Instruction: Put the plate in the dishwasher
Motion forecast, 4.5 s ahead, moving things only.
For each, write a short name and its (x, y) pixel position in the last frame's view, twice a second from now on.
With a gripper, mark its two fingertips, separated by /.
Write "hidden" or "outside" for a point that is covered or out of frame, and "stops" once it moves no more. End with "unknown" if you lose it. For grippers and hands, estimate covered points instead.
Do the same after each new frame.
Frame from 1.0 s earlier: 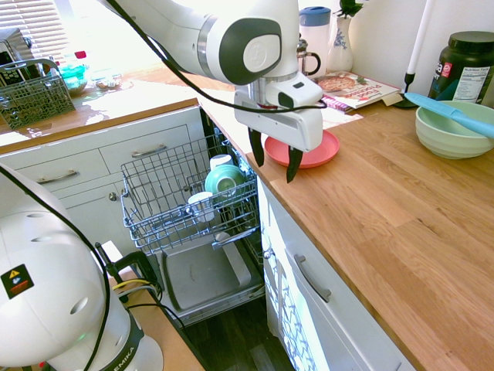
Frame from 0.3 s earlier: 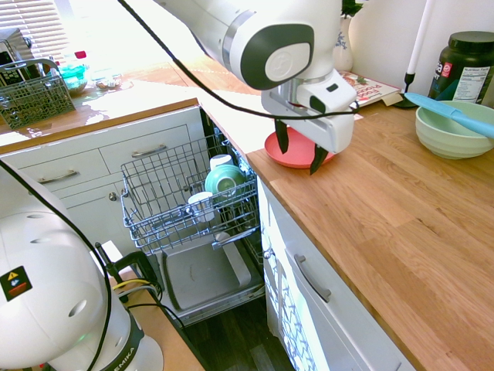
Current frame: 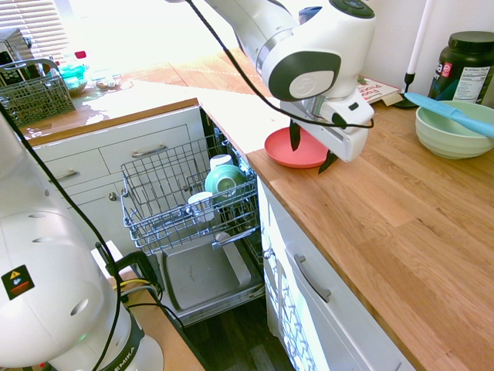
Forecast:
red plate: (302, 147) (302, 147) (302, 147) (299, 146) (296, 143) (286, 103) (213, 71) (174, 156) (172, 177) (169, 184)
robot gripper with black fingers: (294, 151)/(319, 173) (301, 148)/(324, 172) (306, 151)/(324, 169) (310, 157)/(319, 167) (319, 152)/(322, 157) (313, 101)/(316, 104) (232, 52)/(235, 54) (180, 133)/(183, 132) (172, 153)/(175, 152) (166, 161)/(169, 159)

